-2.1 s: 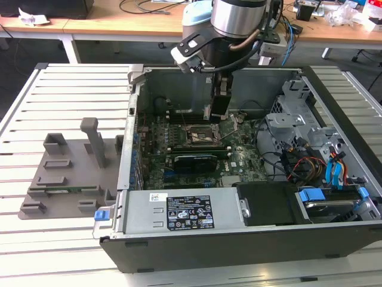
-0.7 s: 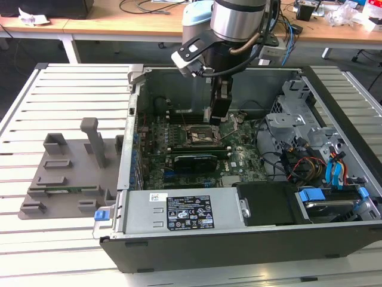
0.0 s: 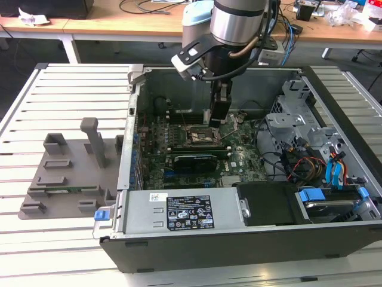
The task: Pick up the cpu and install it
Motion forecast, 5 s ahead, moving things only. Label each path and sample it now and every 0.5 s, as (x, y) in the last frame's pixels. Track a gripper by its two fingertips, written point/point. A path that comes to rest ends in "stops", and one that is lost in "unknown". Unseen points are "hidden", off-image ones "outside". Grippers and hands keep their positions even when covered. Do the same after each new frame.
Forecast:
square silver CPU: (212, 117) (212, 118) (212, 119) (211, 119) (211, 121) (211, 122) (211, 123) (211, 125) (211, 126) stops
gripper: (213, 126)/(214, 112) (213, 127)/(213, 113) (213, 127)/(213, 113) (213, 128)/(213, 115) (213, 129)/(213, 116) (213, 131)/(213, 117) (212, 132)/(212, 118) (212, 133)/(212, 119) (212, 134)/(212, 121) stops

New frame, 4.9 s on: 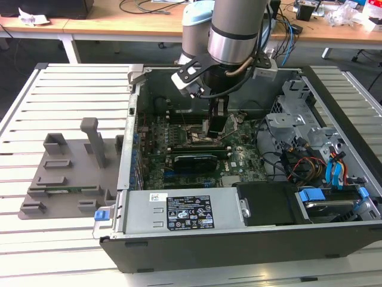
square silver CPU: (210, 128) (210, 129) (210, 131) (210, 131) (209, 131) (208, 130) (206, 127) (204, 127) (203, 129) stops
gripper: (212, 136)/(212, 123) (211, 138)/(211, 124) (211, 139)/(211, 126) (211, 141)/(211, 127) (210, 140)/(210, 126) (211, 139)/(209, 125) (210, 136)/(207, 123) (204, 134)/(202, 121) (202, 138)/(201, 126) (201, 141)/(199, 129) (201, 142)/(199, 130)

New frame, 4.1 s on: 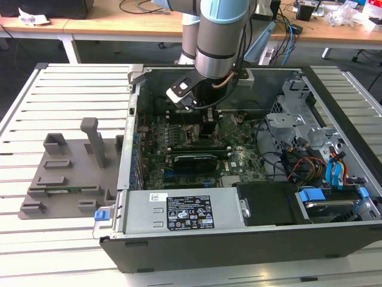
gripper: (202, 139)/(200, 127) (201, 142)/(199, 129) (201, 142)/(199, 130) (201, 142)/(199, 130) (201, 142)/(199, 130) (201, 142)/(199, 128) (201, 141)/(199, 127) (201, 138)/(199, 124) (201, 128)/(200, 122) (202, 119)/(202, 119) (202, 116)/(202, 116)

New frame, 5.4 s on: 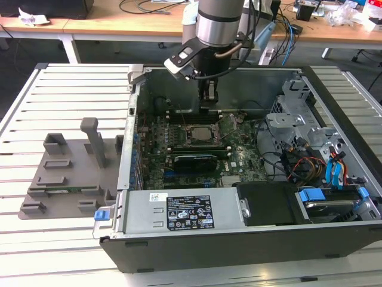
gripper: (202, 114)/(202, 114) (203, 110)/(203, 110) (203, 106)/(203, 106) (204, 101)/(204, 101) (204, 97)/(204, 97) (205, 94)/(205, 94) (205, 94)/(205, 94) (207, 94)/(207, 94) (214, 94)/(214, 94) (227, 94)/(227, 94) (236, 94)/(236, 94)

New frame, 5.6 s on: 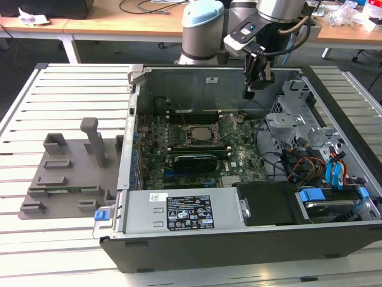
gripper: (247, 98)/(247, 98) (246, 101)/(246, 101) (246, 103)/(245, 103) (245, 106)/(245, 106) (244, 109)/(244, 109) (241, 121)/(241, 121) (241, 122)/(241, 122) (238, 122)/(238, 122) (235, 122)/(235, 122) (232, 122)/(232, 122) (228, 122)/(228, 122)

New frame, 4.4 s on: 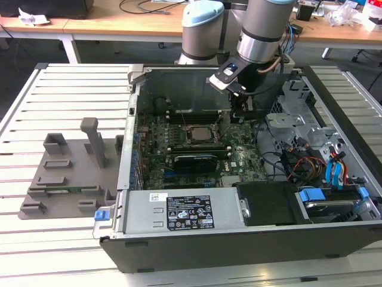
metal CPU socket cover frame: (224, 126) (222, 125) (221, 125) (219, 124) (218, 124) (216, 124) (215, 124) (214, 124) (212, 124) stops
gripper: (232, 122)/(232, 122) (229, 122)/(229, 122) (225, 122)/(224, 122) (221, 122)/(221, 122) (218, 122)/(218, 122) (215, 122)/(215, 122) (212, 122)/(212, 122) (210, 122)/(210, 122) (208, 123)/(208, 122) (206, 123)/(206, 123) (205, 123)/(205, 123)

